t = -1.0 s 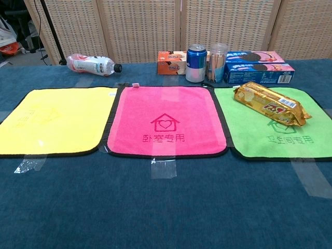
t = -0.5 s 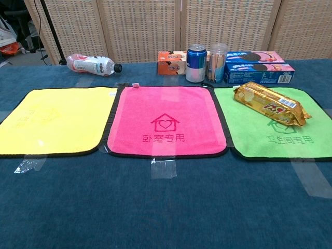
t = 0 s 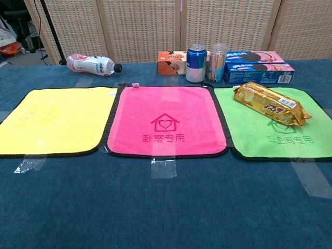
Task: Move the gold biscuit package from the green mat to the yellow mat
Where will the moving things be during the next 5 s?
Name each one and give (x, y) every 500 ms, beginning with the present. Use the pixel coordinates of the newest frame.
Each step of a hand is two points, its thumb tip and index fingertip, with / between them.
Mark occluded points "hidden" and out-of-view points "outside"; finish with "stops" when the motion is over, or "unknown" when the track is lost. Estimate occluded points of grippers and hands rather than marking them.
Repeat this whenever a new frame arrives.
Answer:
gold biscuit package: (271, 104) (271, 104) (269, 104) (237, 105) (218, 104) (214, 104) (214, 104) (200, 110) (177, 125) (165, 133) (165, 133)
right robot hand: outside outside (327, 84)/(295, 83) (275, 92)/(247, 92) (232, 101)/(205, 102) (239, 78)/(212, 77) (271, 68)/(251, 67) (242, 85)/(226, 83) (201, 99)/(187, 96) (199, 80)/(180, 71) outside

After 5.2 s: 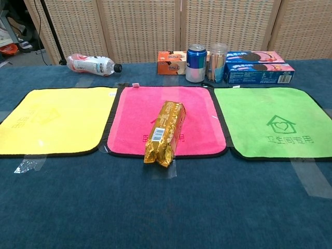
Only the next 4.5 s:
gold biscuit package: (165, 133) (165, 133) (165, 133) (165, 133) (164, 135) (141, 130) (104, 122) (61, 116) (50, 113) (50, 113)
left robot hand: outside (56, 74)/(105, 69) (134, 107)/(168, 114) (178, 120)/(193, 133) (180, 131)/(186, 142) (152, 131)/(155, 142) (110, 123)/(113, 134) (64, 111)/(68, 124) (36, 79)/(52, 59) outside

